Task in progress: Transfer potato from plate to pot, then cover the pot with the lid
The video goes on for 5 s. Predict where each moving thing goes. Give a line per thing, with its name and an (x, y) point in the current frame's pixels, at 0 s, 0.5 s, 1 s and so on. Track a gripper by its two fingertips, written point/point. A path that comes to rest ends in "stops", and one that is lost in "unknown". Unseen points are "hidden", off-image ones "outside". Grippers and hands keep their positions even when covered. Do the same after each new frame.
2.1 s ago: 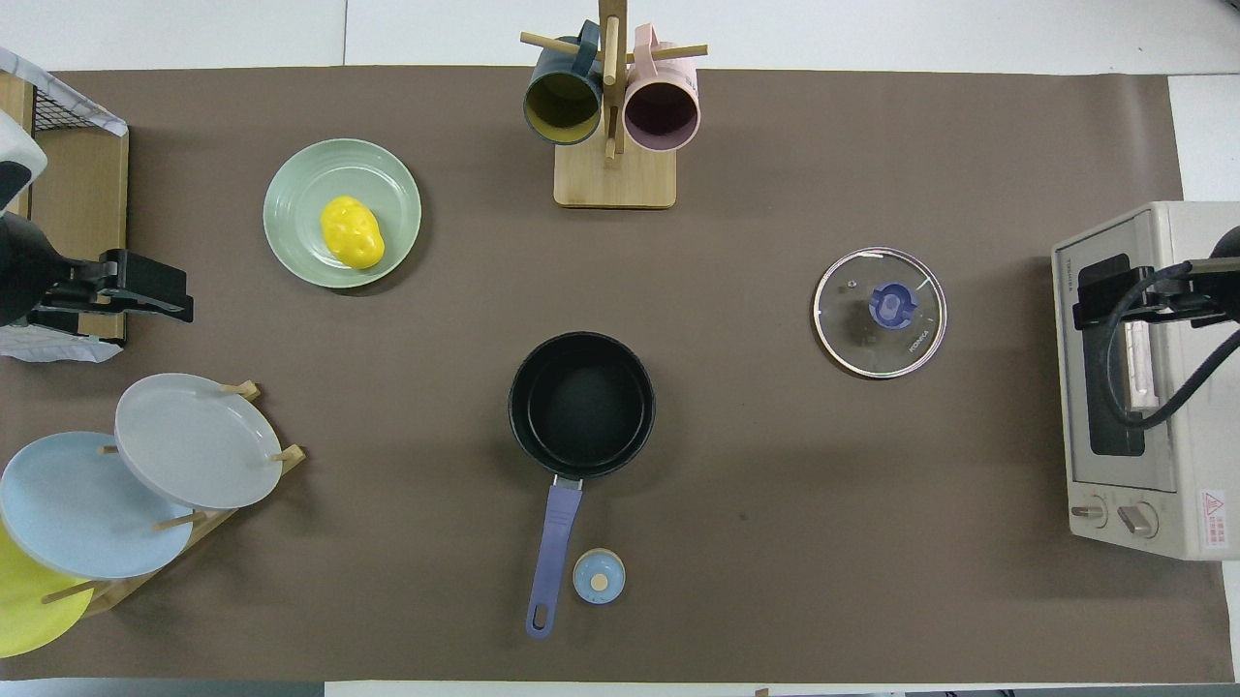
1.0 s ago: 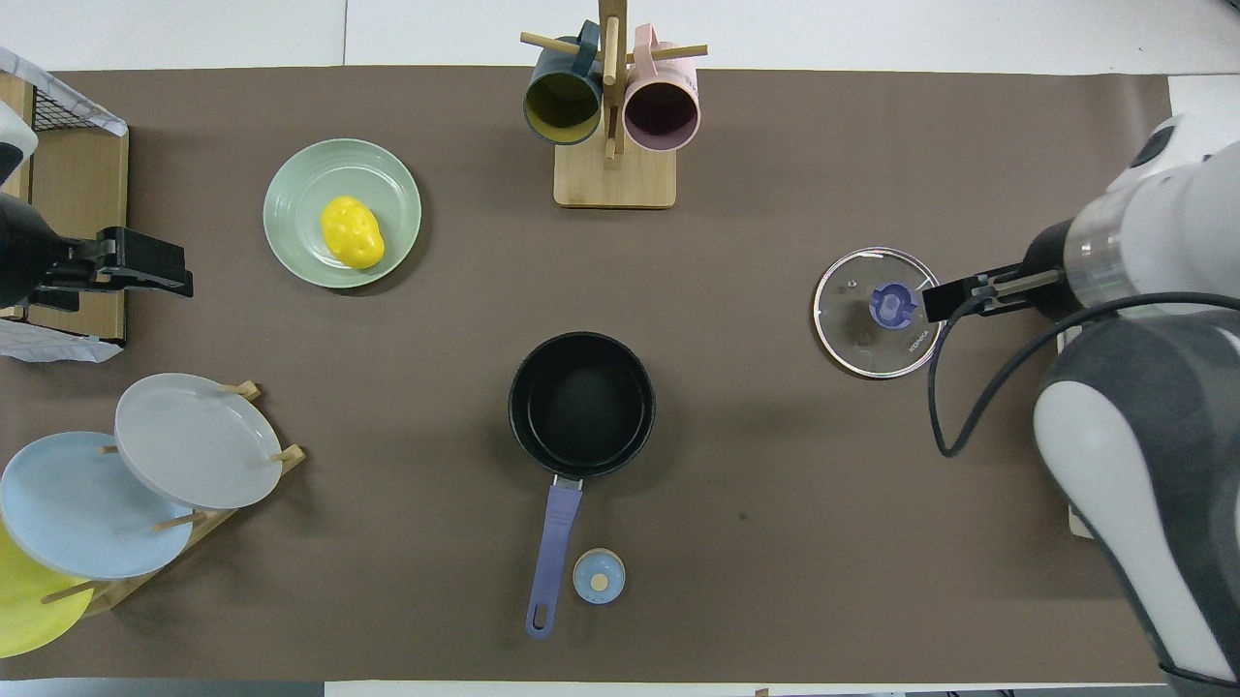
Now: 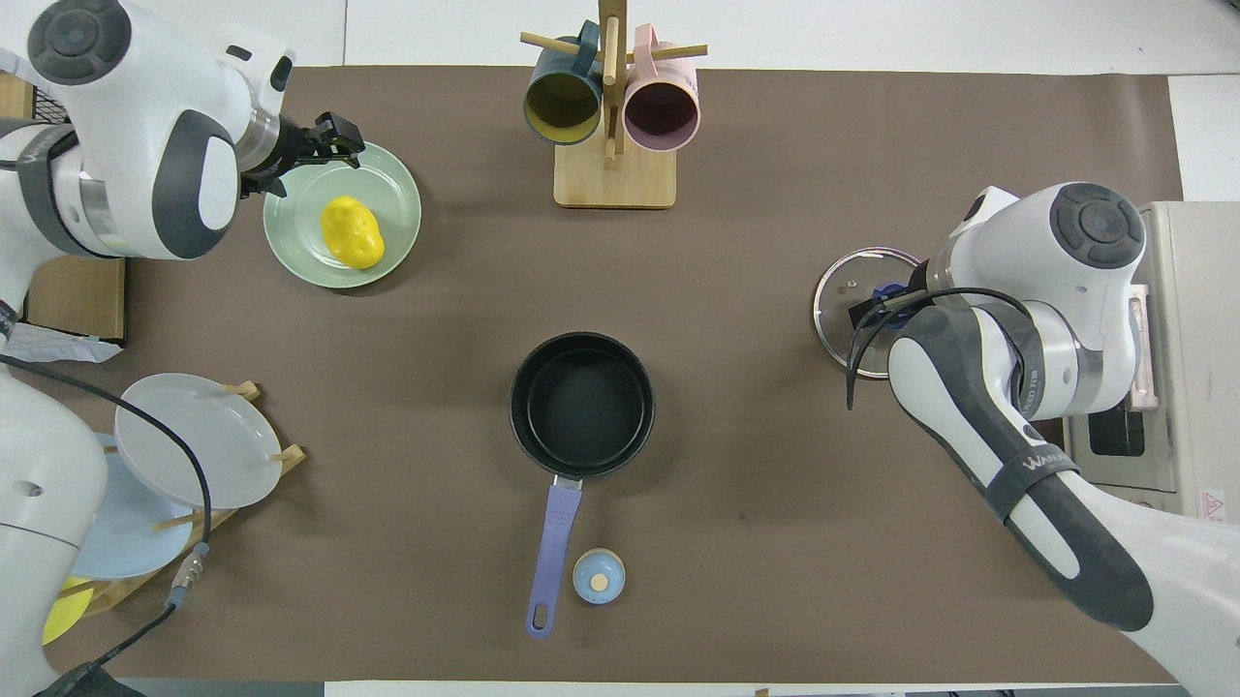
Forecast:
yellow potato: (351, 232) (352, 233) (352, 234) (346, 228) (408, 272) (514, 350) (570, 409) (584, 430) hidden hidden (585, 432)
robot's left gripper: (346, 155)/(278, 182) (365, 184)/(302, 211) (371, 202)/(310, 228) (361, 210)/(319, 228) (348, 187)/(297, 207) (531, 315)/(476, 324) (597, 392)/(546, 392) (599, 411)/(551, 410) (607, 416)/(561, 415) (610, 417)/(559, 414) (612, 413)/(542, 409)
robot's right gripper: (921, 300)/(856, 317) (922, 306)/(857, 323) (919, 304)/(858, 320) (917, 298)/(857, 313) (914, 298)/(858, 313) (907, 300)/(862, 311) (911, 285)/(864, 298) (900, 274)/(851, 291) (892, 276)/(842, 296) (898, 278)/(847, 296) (902, 274)/(850, 293)

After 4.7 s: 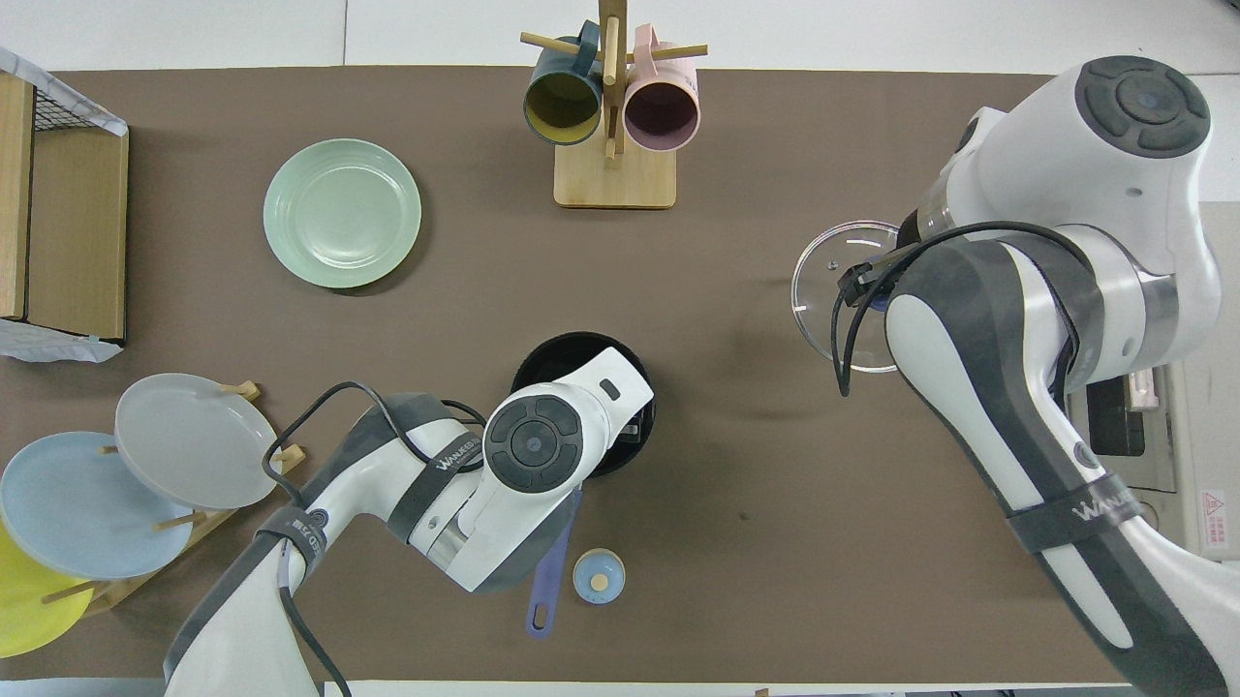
glass lid with blue knob: (868, 296) (861, 293) (805, 298) (676, 343) (577, 383) hidden (578, 392) stops
robot's left gripper: (612, 418)/(556, 414) (594, 397)/(520, 395) (501, 330)/(410, 339) (339, 302)/(238, 315) (217, 293)/(109, 299) (137, 316)/(25, 318) (158, 300)/(43, 308) stops
robot's right gripper: (902, 277)/(850, 295) (897, 273)/(845, 292) (802, 289)/(743, 304) (681, 332)/(620, 338) (559, 398)/(501, 400) (596, 376)/(540, 374) (607, 399)/(552, 398) (586, 407)/(531, 406) (590, 414)/(536, 412) (594, 407)/(540, 406) (598, 402)/(544, 402)

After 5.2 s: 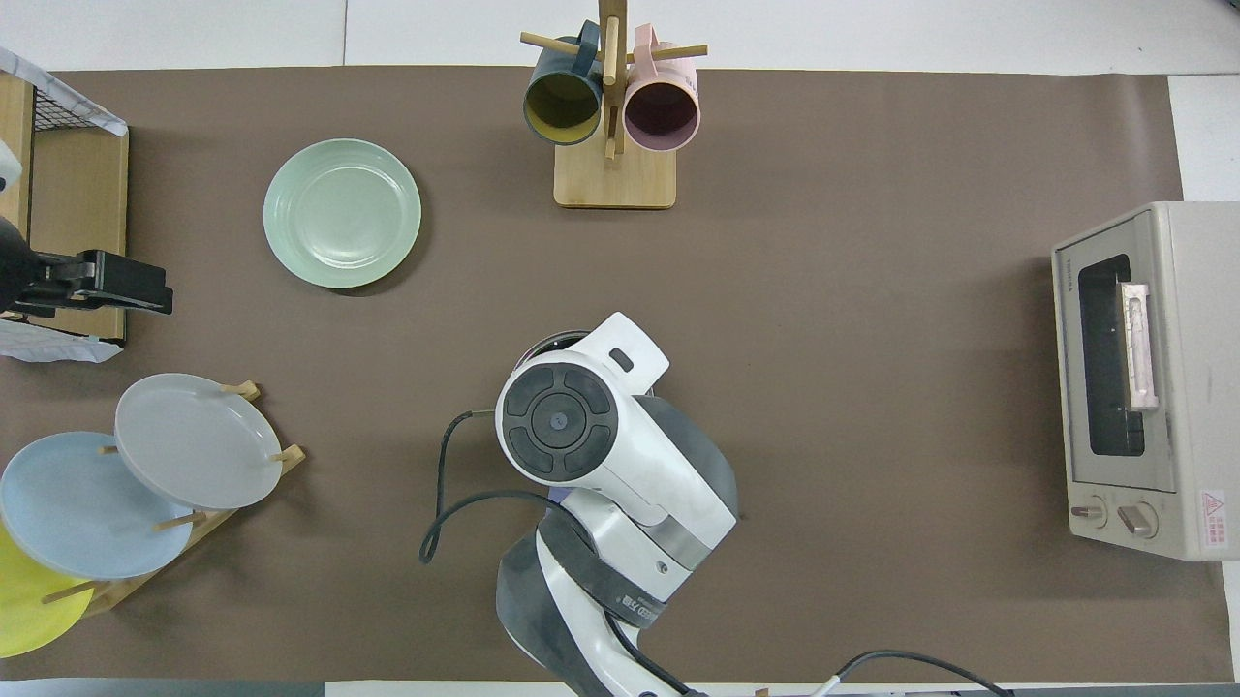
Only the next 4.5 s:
robot's left gripper: (153, 297)/(41, 302) (150, 296)/(38, 301) (145, 295)/(33, 301) (134, 297)/(19, 304) (111, 303)/outside (144, 319)/(31, 325) stops
robot's right gripper: (598, 400)/(544, 401) (600, 399)/(545, 400) (627, 375)/(546, 373) (781, 312)/(685, 312) (1091, 311)/(976, 320) (1165, 328)/(1049, 336) (1172, 330)/(1058, 334) (1175, 325)/(1063, 327) (1215, 324)/(1104, 323) (1213, 320)/(1101, 320)

